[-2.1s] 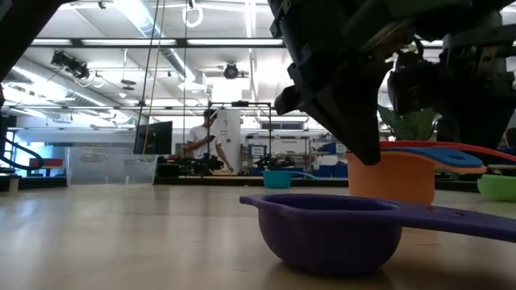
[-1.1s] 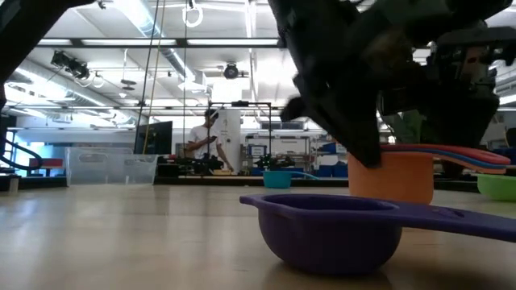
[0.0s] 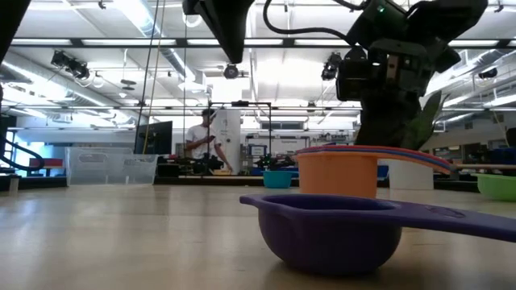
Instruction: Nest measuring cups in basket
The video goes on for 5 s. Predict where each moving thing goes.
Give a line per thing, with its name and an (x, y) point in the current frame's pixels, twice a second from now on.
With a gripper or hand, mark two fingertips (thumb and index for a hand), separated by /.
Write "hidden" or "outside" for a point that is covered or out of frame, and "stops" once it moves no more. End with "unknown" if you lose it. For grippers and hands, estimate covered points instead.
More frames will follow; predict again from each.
teal measuring cup: (281, 178) (281, 178) (281, 178) (281, 178) (281, 178) (281, 178) (281, 178) (281, 178) (281, 178) (281, 169) (282, 158)
human hand: outside outside outside outside outside outside outside (153, 10)/(186, 46) (93, 62)/(139, 116) outside outside
robot's left gripper: (236, 63)/(236, 63) (227, 25)/(227, 25) (219, 30)/(220, 30) (228, 64)/(229, 65) (255, 102)/(257, 101) (264, 135)/(262, 134) (276, 158)/(275, 158) (283, 164)/(282, 165) (280, 174)/(280, 175) (277, 175)/(277, 175) (275, 164)/(275, 164)
robot's right gripper: (355, 153)/(355, 153) (369, 95)/(369, 95) (375, 30)/(375, 30) outside outside outside outside outside stops

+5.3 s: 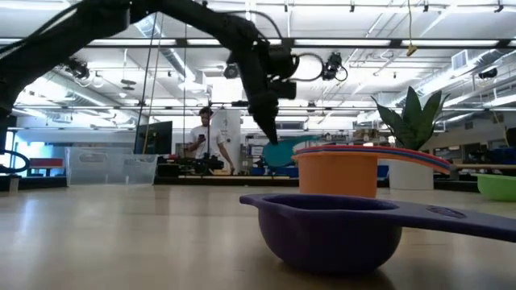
teal measuring cup: (282, 151) (297, 126) (311, 97) (325, 104) (339, 111) (347, 141) (351, 153) stops
robot's left gripper: (278, 142)/(278, 142) (286, 114)/(286, 114) (297, 83)/(297, 83) (330, 67)/(330, 67) (328, 94)/(328, 94) (327, 94)/(330, 91) (326, 97)/(332, 91) (300, 89)/(300, 88) (212, 28)/(212, 28) outside outside

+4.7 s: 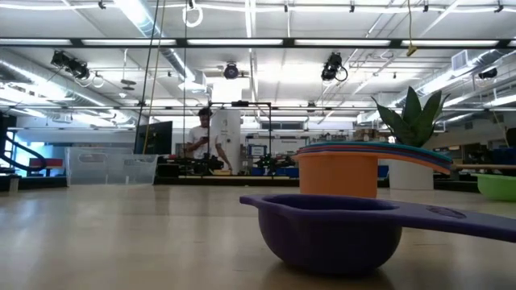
robot's left gripper: outside outside outside outside outside outside outside outside outside outside (166, 35)/(166, 34)

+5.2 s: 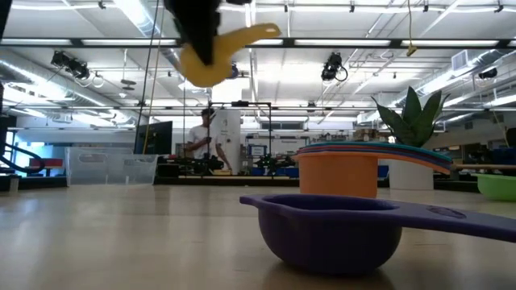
orange measuring cup: (345, 176) (345, 176) (345, 176) (338, 176) (328, 176) stops
blue measuring cup: (352, 164) (352, 164) (352, 164) (343, 164) (334, 164) stops
red measuring cup: (353, 160) (353, 160) (353, 160) (344, 160) (335, 160) stops
teal measuring cup: (352, 155) (352, 155) (352, 155) (345, 155) (336, 155) stops
yellow measuring cup: (216, 57) (289, 64) (338, 97) (330, 125) (326, 133) (336, 151) stops
robot's left gripper: (208, 65)/(208, 64) (290, 71)/(290, 70) (347, 102)/(347, 100) (337, 129)/(338, 128) (328, 136)/(330, 133) (335, 104)/(340, 91) (282, 37)/(283, 20) (237, 26)/(237, 13) (222, 31)/(221, 20) (223, 32)/(222, 21) (225, 36)/(224, 25)
robot's right gripper: outside outside outside outside outside outside outside (464, 14)/(459, 23) (487, 106)/(489, 110) (476, 151)/(483, 155) (481, 180)/(490, 180)

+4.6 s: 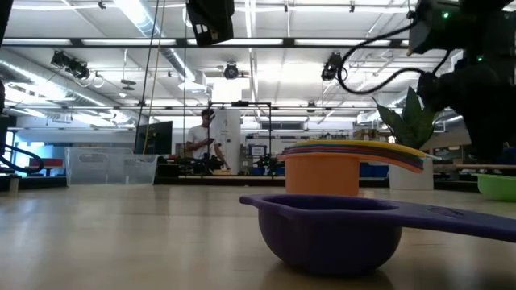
green measuring cup: (505, 187) (507, 188) (500, 187) (445, 132) (390, 110) (348, 94) (341, 96) (338, 126) (337, 146) stops
robot's left gripper: (224, 33)/(222, 22) (225, 36)/(224, 25) (223, 36)/(221, 26) (182, 37)/(180, 30) (138, 18)/(136, 12) outside outside outside outside outside outside
robot's right gripper: (480, 159)/(488, 162) (482, 185)/(491, 184) (484, 198)/(485, 198) (425, 135)/(426, 135) (330, 80)/(331, 80) (316, 99)/(317, 99) (305, 100)/(306, 100) (303, 106)/(314, 109) (321, 77)/(322, 77) outside outside

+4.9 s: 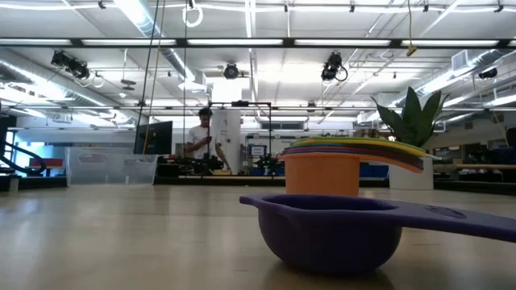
purple measuring cup: (351, 229) (351, 229) (351, 229) (351, 229) (351, 229) (346, 229) (337, 229) (329, 101) (330, 80) (329, 94) (328, 108)
robot's left gripper: outside outside outside outside (295, 101)/(249, 99) (290, 165)/(240, 186) (293, 236)/(251, 262) (307, 156)/(304, 158) (281, 0)/outside (299, 58)/(297, 58) (307, 117)/(305, 118)

